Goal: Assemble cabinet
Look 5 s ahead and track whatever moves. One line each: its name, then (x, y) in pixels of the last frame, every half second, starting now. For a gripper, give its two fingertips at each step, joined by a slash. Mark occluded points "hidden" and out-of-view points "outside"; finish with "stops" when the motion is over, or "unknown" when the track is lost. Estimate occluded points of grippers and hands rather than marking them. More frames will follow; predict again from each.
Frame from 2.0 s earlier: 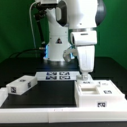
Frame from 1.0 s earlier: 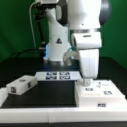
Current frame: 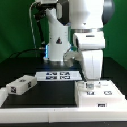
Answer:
gripper: (90, 88)/(88, 83) (80, 77)/(83, 72) (80, 73)/(86, 69) (80, 73)/(86, 69) (79, 75)/(95, 71) (78, 75)/(99, 71) (79, 77)/(102, 73) (78, 79)/(101, 75) (80, 84)/(103, 80) (80, 84)/(102, 80) (80, 90)/(102, 87)

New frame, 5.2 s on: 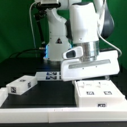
white cabinet door: (88, 89) (88, 88) (88, 88) (87, 87) (88, 84) (88, 80) (87, 79) (87, 82) (88, 89) (89, 91) (89, 91)
white cabinet body: (98, 94) (98, 94) (98, 94) (97, 93) (97, 90) (96, 85) (95, 83) (96, 84) (97, 87) stops
gripper: (81, 92)/(103, 88) (82, 93)/(102, 90) (89, 92)/(94, 91) (88, 92)/(93, 91) (87, 82)/(93, 81) (87, 66)/(93, 66) (88, 62)/(93, 62) (91, 59)/(95, 58) (94, 57)/(96, 57) (92, 57)/(102, 55) (65, 65)/(88, 62)

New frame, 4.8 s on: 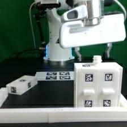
white cabinet top block: (22, 85) (22, 85) (22, 85) (22, 85) (22, 85) (22, 85) (22, 85) (22, 85) (22, 85) (23, 85) (28, 84)
gripper: (82, 61)/(102, 59) (44, 68)/(67, 66) (33, 68)/(56, 66) (31, 68)/(54, 67) (16, 71)/(39, 70) (15, 71)/(37, 70) (15, 73)/(36, 74) (11, 76)/(32, 76) (12, 80)/(32, 81) (13, 84)/(33, 85) (18, 84)/(33, 85)

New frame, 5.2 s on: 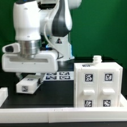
white cabinet top block: (30, 84) (50, 67) (64, 53) (67, 52) (83, 46) (94, 47) (95, 48) (98, 51) (100, 52) (100, 56) (101, 58)
gripper: (24, 83)/(39, 83) (45, 67)/(61, 66) (60, 52)/(77, 51) (60, 52)/(77, 51) (72, 45)/(91, 44) (82, 47)/(101, 46) (83, 48)/(103, 46) (85, 51)/(105, 50) (88, 52)/(108, 50) (86, 58)/(106, 56) (88, 58)/(107, 56)

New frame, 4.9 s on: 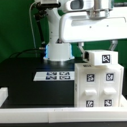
gripper: (88, 58)/(107, 56) (88, 58)/(107, 56) (88, 58)/(108, 56) (91, 57)/(111, 57) (96, 57)/(113, 57) (98, 56)/(110, 58) (102, 56)/(106, 58) (106, 55)/(103, 59) (108, 55)/(105, 58) (108, 46)/(109, 48) (107, 45)/(111, 46)

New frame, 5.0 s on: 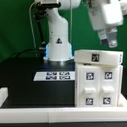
white cabinet top block: (98, 57) (98, 57) (98, 57) (98, 57) (98, 57) (98, 57) (98, 57) (100, 58) (101, 58) (102, 58) (100, 58)
gripper: (107, 45)/(111, 46) (102, 42)/(126, 40) (98, 43)/outside (93, 46)/(121, 42) (94, 46)/(114, 42) (95, 52)/(109, 46) (93, 59)/(106, 53) (95, 58)/(104, 54) (91, 58)/(107, 54) (91, 57)/(111, 55) (91, 56)/(111, 55)

